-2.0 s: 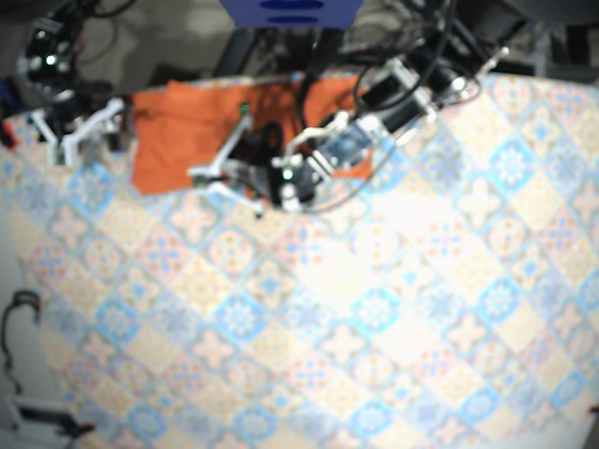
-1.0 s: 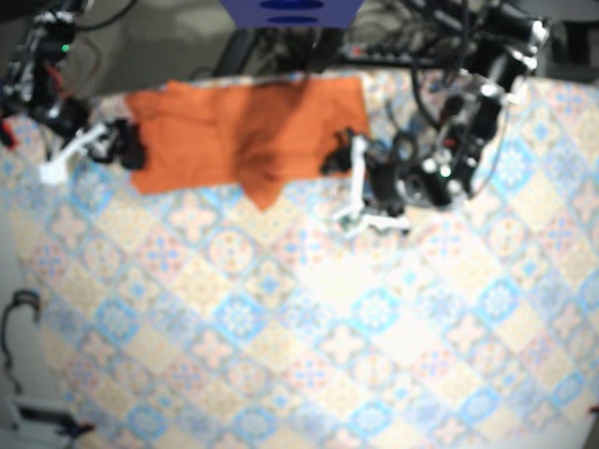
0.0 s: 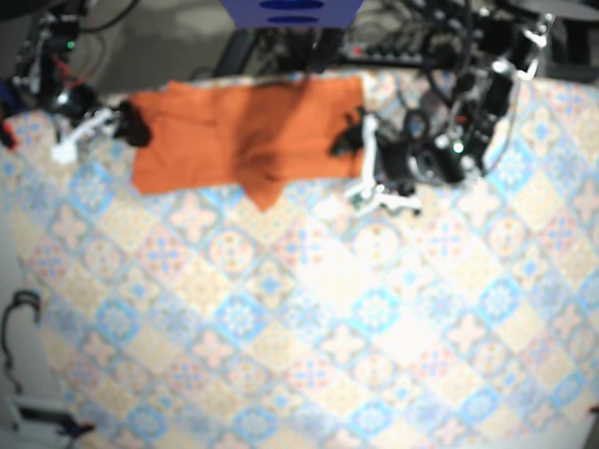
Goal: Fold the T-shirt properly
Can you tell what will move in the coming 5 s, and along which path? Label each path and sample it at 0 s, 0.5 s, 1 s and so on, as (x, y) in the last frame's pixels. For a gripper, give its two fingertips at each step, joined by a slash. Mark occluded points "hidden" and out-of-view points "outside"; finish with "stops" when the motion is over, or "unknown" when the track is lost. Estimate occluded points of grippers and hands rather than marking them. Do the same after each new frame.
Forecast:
orange T-shirt: (250, 136) (250, 136) (251, 135) (252, 130) (262, 135) (276, 135) (291, 134) (294, 135) stops
robot's left gripper: (367, 180)/(349, 145) (367, 180)/(348, 145) (367, 180)/(348, 145) (367, 180)/(348, 145) (367, 180)/(348, 145) (380, 175)/(362, 140) (393, 147)/(376, 114) (398, 143)/(383, 117) (405, 132)/(399, 118) (386, 139)/(378, 126) (369, 132)/(362, 120)
robot's right gripper: (160, 124)/(135, 116) (194, 125)/(168, 122) (185, 118)/(171, 118) (180, 116)/(177, 117) (197, 135)/(195, 136) (246, 108)/(244, 110) (255, 115)/(253, 117) (254, 123)/(252, 125) (253, 128)/(251, 130) stops

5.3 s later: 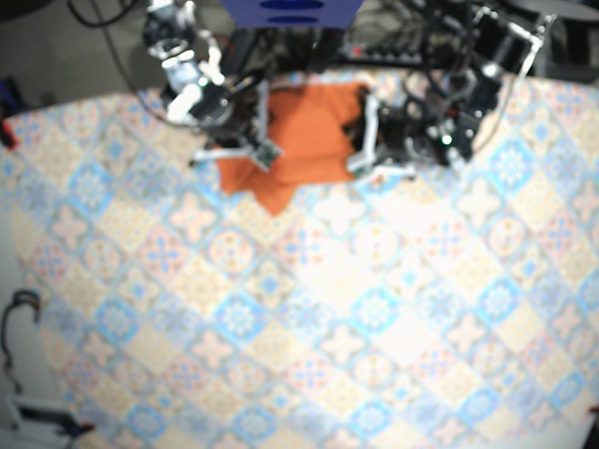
orange T-shirt: (295, 138) (300, 139) (309, 140) (316, 141) (319, 142) (321, 143) (323, 143) (324, 144) (331, 147) (338, 151) (342, 151)
robot's left gripper: (369, 132)/(361, 120) (370, 133)/(363, 121) (371, 134)/(364, 121) (371, 134)/(364, 122) (371, 137)/(364, 125) (371, 138)/(365, 125) (371, 138)/(364, 125) (371, 138)/(364, 125) (412, 182)/(403, 169) (414, 188)/(405, 176) (460, 215)/(449, 205)
robot's right gripper: (254, 131)/(251, 134) (279, 132)/(277, 134) (303, 144)/(301, 147) (317, 147)/(315, 150) (334, 145)/(332, 148) (335, 141)/(333, 144) (342, 139)/(341, 142) (342, 140)/(341, 143) (347, 138)/(346, 143) stops

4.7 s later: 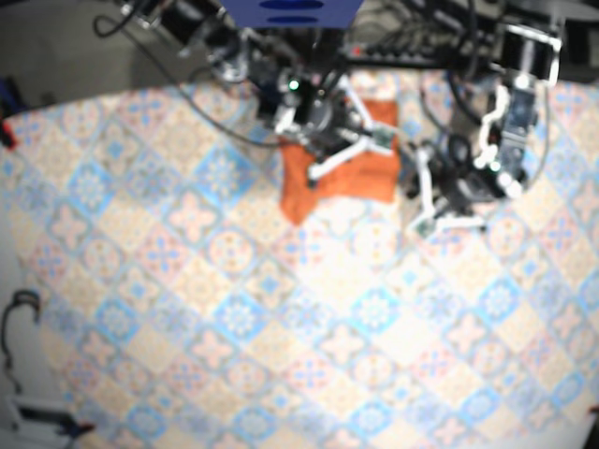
robot's left gripper: (429, 199)/(420, 187) (462, 209)/(450, 200) (462, 206)/(450, 197) (467, 196)/(456, 187) (472, 195)/(461, 186) (473, 195)/(461, 186) (472, 191)/(461, 182) (473, 191)/(462, 182) (477, 179)/(466, 169) (469, 173)/(458, 163) (477, 161)/(467, 151)
robot's right gripper: (350, 136)/(348, 141) (371, 130)/(370, 135) (368, 130)/(367, 135) (368, 128)/(367, 136) (371, 115)/(365, 147) (379, 109)/(377, 143) (387, 169)/(375, 204) (328, 151)/(313, 182) (345, 118)/(340, 149) (374, 129)/(369, 161) (379, 145)/(374, 179)

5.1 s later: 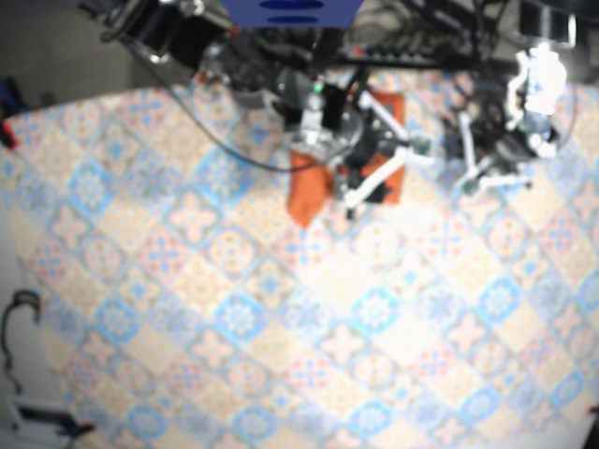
orange T-shirt: (344, 149) (344, 149) (344, 149) (344, 149) (346, 148) (349, 147) (352, 145) (352, 147) (353, 146) (356, 149) (359, 153)
robot's left gripper: (481, 157)/(471, 146) (495, 98)/(489, 84) (466, 101)/(464, 87) (460, 101)/(459, 87) (443, 95)/(441, 81) (433, 107)/(431, 93) (432, 116)/(429, 102) (433, 128)/(430, 114) (411, 121)/(410, 106) (420, 126)/(418, 111) (447, 140)/(445, 125)
robot's right gripper: (377, 153)/(371, 188) (318, 193)/(305, 225) (299, 186)/(284, 215) (269, 175)/(252, 202) (275, 172)/(261, 199) (281, 170)/(267, 197) (292, 163)/(280, 191) stops

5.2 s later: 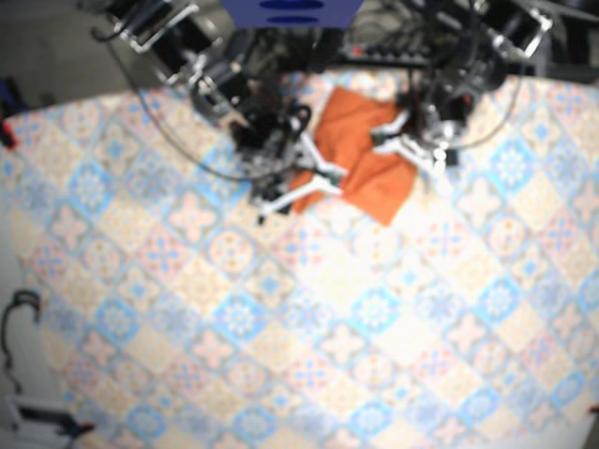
orange T-shirt: (360, 154) (364, 161) (367, 162) (367, 162) (365, 164) (363, 167) (365, 175) (367, 178) (358, 185) (359, 189) (356, 192)
robot's left gripper: (446, 158)/(444, 144) (457, 182)/(455, 168) (461, 208)/(458, 194) (486, 202)/(481, 187) (448, 149)/(444, 135) (435, 159)/(431, 145) (444, 188)/(439, 175) (438, 203)/(433, 189) (420, 214)/(415, 200) (430, 212)/(425, 198) (438, 214)/(432, 200)
robot's right gripper: (286, 166)/(275, 195) (295, 156)/(286, 186) (303, 139)/(298, 169) (297, 143)/(291, 173) (293, 155)/(286, 185) (294, 154)/(288, 184) (296, 141)/(289, 171) (307, 128)/(304, 158) (309, 128)/(305, 158) (293, 152)/(284, 182) (275, 157)/(261, 185)

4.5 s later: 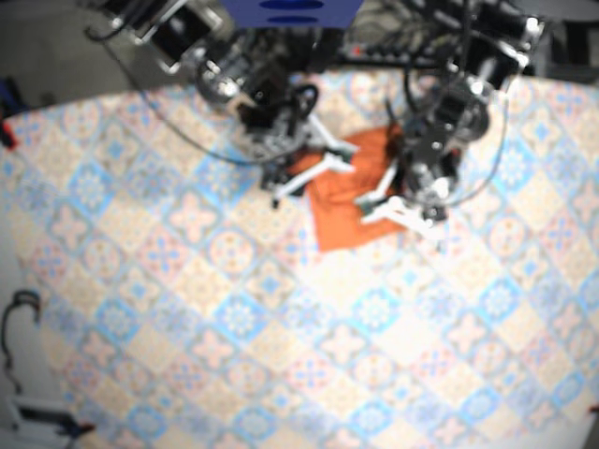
orange T-shirt: (359, 189) (356, 192) (352, 195) (350, 197) (355, 197) (365, 197) (373, 196) stops
robot's left gripper: (430, 212)/(425, 198) (438, 214)/(432, 200) (437, 202)/(432, 188) (440, 199)/(434, 185) (441, 199)/(435, 185) (440, 199)/(435, 185) (440, 195)/(435, 181) (439, 190)/(434, 176) (452, 194)/(446, 180) (433, 192)/(432, 181) (425, 201)/(425, 199)
robot's right gripper: (293, 152)/(284, 182) (275, 157)/(261, 185) (244, 162)/(228, 189) (221, 181)/(203, 206) (260, 193)/(242, 218) (295, 175)/(283, 203) (307, 155)/(295, 183) (271, 190)/(252, 216) (237, 200)/(235, 203) (237, 202)/(235, 205) (238, 197)/(235, 200)

